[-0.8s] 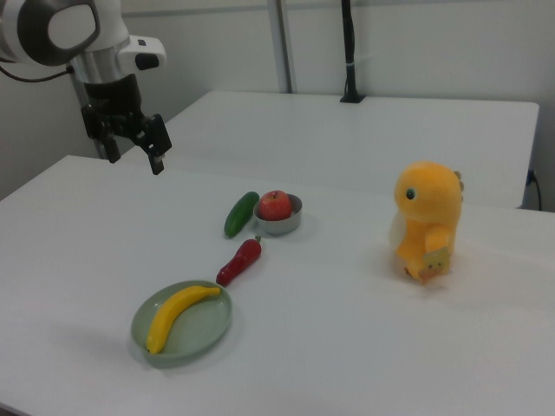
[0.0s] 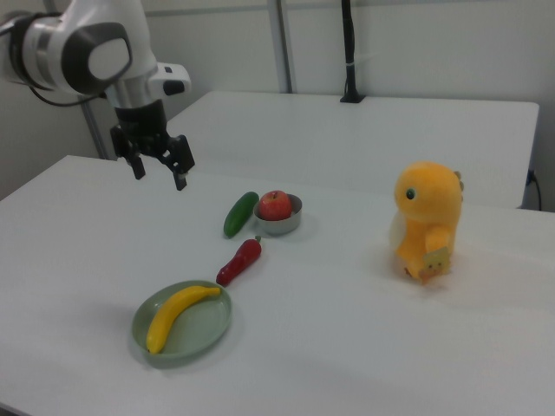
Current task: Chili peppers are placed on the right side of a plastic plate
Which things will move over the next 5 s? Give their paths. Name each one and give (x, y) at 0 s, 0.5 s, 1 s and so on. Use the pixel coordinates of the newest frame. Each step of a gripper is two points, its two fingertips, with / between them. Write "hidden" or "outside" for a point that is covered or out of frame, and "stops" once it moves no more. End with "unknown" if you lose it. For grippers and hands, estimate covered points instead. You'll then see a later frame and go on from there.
red chili pepper: (240, 261) (240, 261) (240, 261) (240, 261) (240, 261) (240, 261) (240, 259) (240, 251) (239, 243) (231, 252) (232, 281)
gripper: (181, 188)/(143, 179) (219, 213)/(184, 205) (243, 243)/(209, 237) (251, 258)/(218, 251) (254, 265)/(221, 259) (252, 267)/(228, 263) (248, 268)/(236, 266) (250, 262)/(239, 260) (248, 249)/(235, 247) (241, 256)/(228, 253) (228, 302)/(213, 299)

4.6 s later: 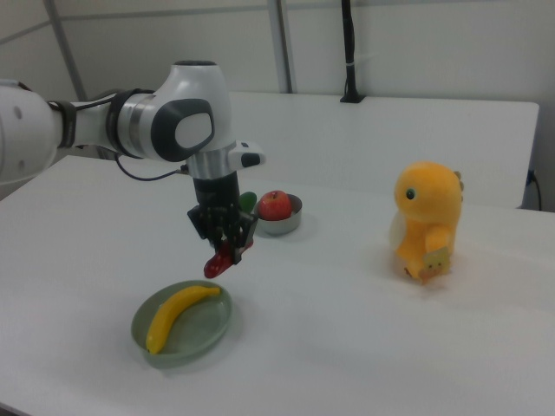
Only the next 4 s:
red chili pepper: (228, 255) (234, 290) (240, 324) (245, 353) (248, 355) stops
gripper: (237, 263)/(223, 261) (230, 314)/(215, 310) (248, 348)/(233, 344) (256, 363)/(241, 359) (256, 365)/(240, 360) (267, 366)/(226, 354) (269, 358)/(227, 346) (237, 234)/(191, 224) (172, 172)/(129, 160)

